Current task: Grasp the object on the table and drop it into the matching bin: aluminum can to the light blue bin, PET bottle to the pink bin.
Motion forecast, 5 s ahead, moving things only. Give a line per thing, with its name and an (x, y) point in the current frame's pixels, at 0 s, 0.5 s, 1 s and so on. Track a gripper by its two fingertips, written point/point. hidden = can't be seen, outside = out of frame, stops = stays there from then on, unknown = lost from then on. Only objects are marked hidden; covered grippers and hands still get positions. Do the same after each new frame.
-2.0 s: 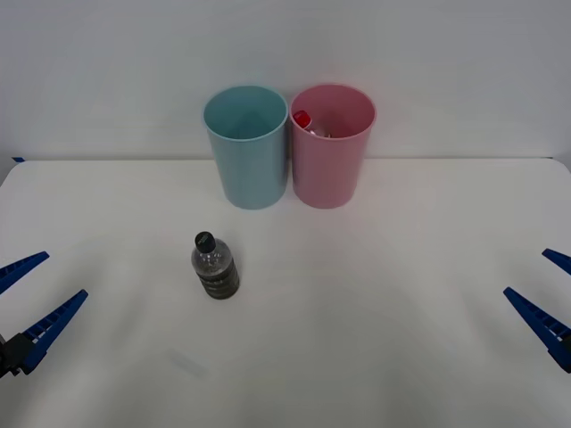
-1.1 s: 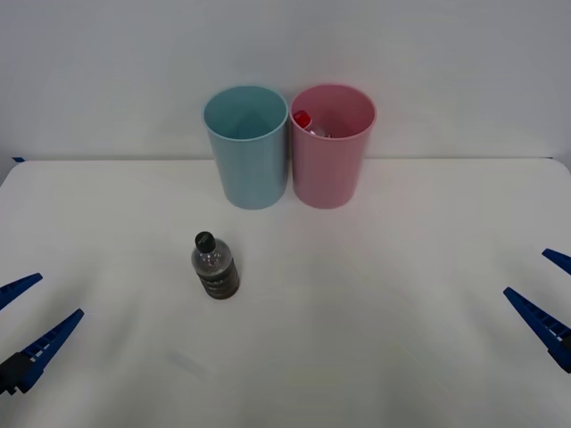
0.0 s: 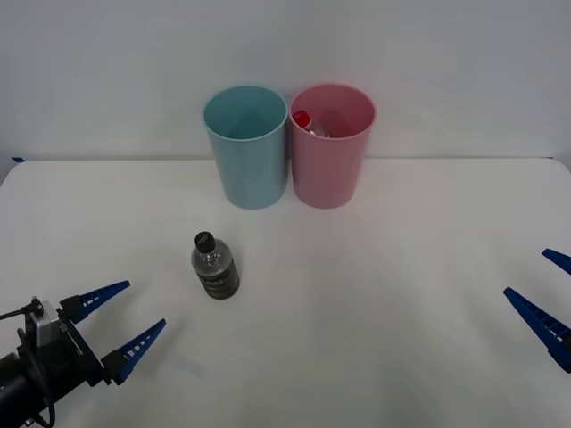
black-capped PET bottle: (215, 267) (215, 267) (215, 267) (215, 267) (215, 267) (215, 267) (214, 264) (188, 233) (173, 186) (158, 139) (160, 96)
robot's left gripper: (161, 321)/(128, 285) (187, 306)/(154, 273) (211, 295)/(177, 263) (230, 285)/(195, 254) (241, 278)/(207, 247) (233, 268)/(217, 253) (229, 261)/(222, 255) (204, 231)/(197, 226) (180, 184)/(173, 180) (169, 136)/(162, 133) (172, 85)/(165, 83)

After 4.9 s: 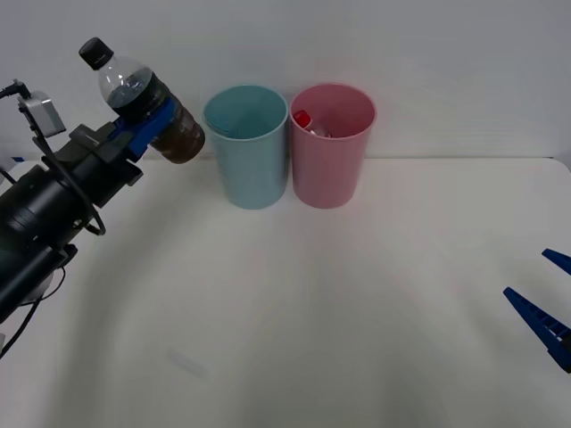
black-capped PET bottle: (147, 103) (195, 76) (241, 52) (291, 35) (333, 23) (347, 25) (344, 67) (339, 127) stops
robot's left gripper: (167, 99)/(160, 97) (209, 64)/(202, 62) (258, 46)/(251, 43) (313, 34)/(305, 30) (355, 15)/(345, 10) (366, 14)/(355, 8) (385, 22)/outside (365, 28)/(318, 9) (291, 52)/(248, 31) (210, 96)/(169, 69) (140, 161)/(100, 123)

